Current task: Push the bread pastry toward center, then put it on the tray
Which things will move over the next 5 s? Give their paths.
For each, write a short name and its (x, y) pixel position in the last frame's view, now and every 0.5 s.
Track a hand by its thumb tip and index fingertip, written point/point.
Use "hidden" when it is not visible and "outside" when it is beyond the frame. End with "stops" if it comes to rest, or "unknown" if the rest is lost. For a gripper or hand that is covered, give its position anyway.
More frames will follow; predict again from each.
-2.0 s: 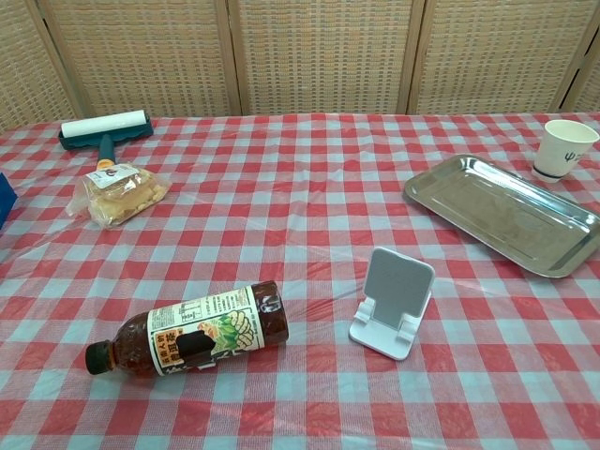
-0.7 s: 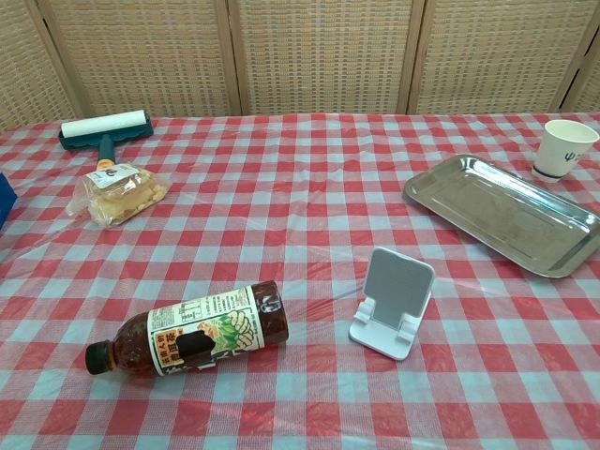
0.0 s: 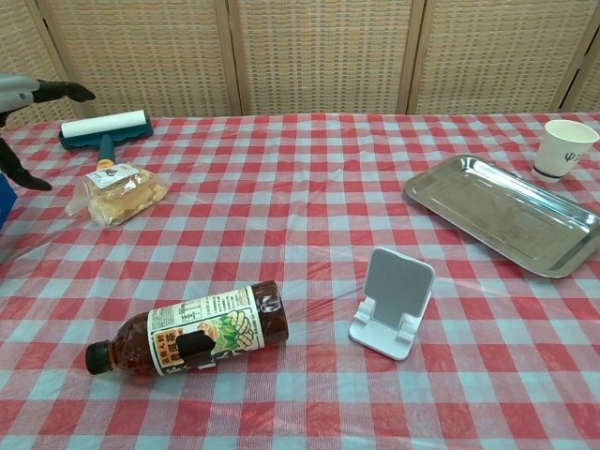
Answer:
bagged bread pastry: (121, 194) (121, 194) (122, 194) (122, 189) (172, 173) (261, 159) (314, 178) (324, 193) stops
left robot hand: (51, 188)/(95, 98) (80, 201)/(124, 126) (97, 221)/(142, 157) (99, 211)/(137, 163) (146, 197)/(185, 146) (235, 184)/(272, 131) (294, 194)/(332, 129) (286, 179)/(326, 101) (163, 158)/(198, 60) outside outside

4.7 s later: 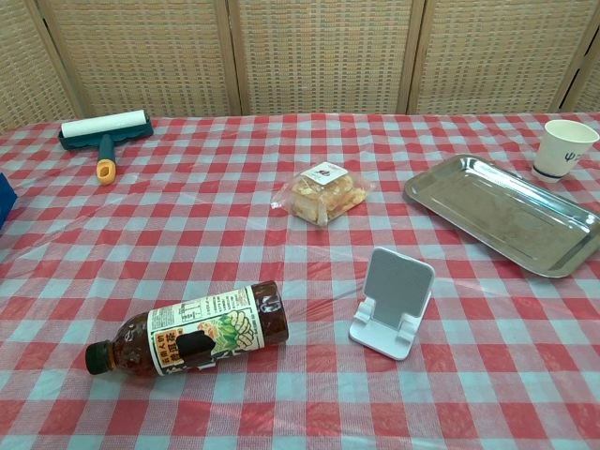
bagged bread pastry: (324, 193) (324, 193) (324, 193) (324, 193) (323, 194) (320, 190) (332, 163) (386, 146) (470, 174) (491, 182) (491, 191)
right robot hand: outside (471, 128)/(430, 25) (415, 155)/(375, 65) (360, 193)/(320, 120) (346, 216)/(308, 160) (334, 217)/(302, 168) (338, 191)/(312, 136) (389, 173)/(367, 117) (475, 197)/(453, 145) (496, 204)/(473, 155) (497, 206)/(467, 139)

